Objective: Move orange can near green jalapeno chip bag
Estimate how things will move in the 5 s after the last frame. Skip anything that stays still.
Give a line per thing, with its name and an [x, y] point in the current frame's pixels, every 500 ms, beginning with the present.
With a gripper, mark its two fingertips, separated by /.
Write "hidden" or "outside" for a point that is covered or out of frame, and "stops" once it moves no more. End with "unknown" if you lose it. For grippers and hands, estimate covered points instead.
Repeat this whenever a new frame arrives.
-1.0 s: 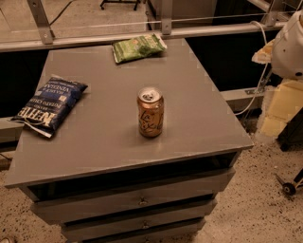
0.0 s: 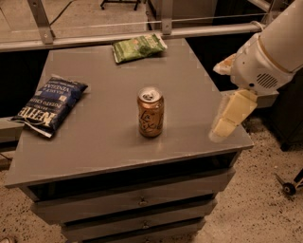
orange soda can: [151, 112] [151, 112] [151, 112] [154, 108] [163, 95] [172, 81] [172, 70] [167, 59] [161, 49] [149, 48] [148, 46]
robot gripper with yellow fingers: [214, 139]/[214, 69] [179, 141]/[183, 81] [159, 141]/[163, 84] [148, 135]/[153, 82] [152, 114]/[157, 74] [156, 93]/[162, 67] [154, 78]/[161, 58] [149, 66]/[156, 48] [144, 54]/[152, 38] [134, 51]/[142, 37] [133, 47]/[141, 35]

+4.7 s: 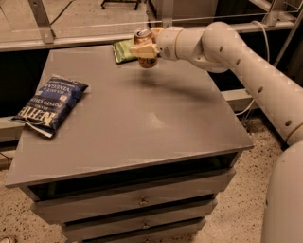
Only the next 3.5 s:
orange soda can: [145, 48] [149, 46] [153, 43] [156, 43] [162, 49] stops
robot gripper with yellow fingers: [131, 50]/[139, 37] [133, 46]/[143, 34] [135, 42]/[147, 31] [136, 43]/[155, 28] [137, 48]/[167, 26] [140, 53]/[175, 26] [157, 51]/[189, 20] [172, 50]/[199, 15]

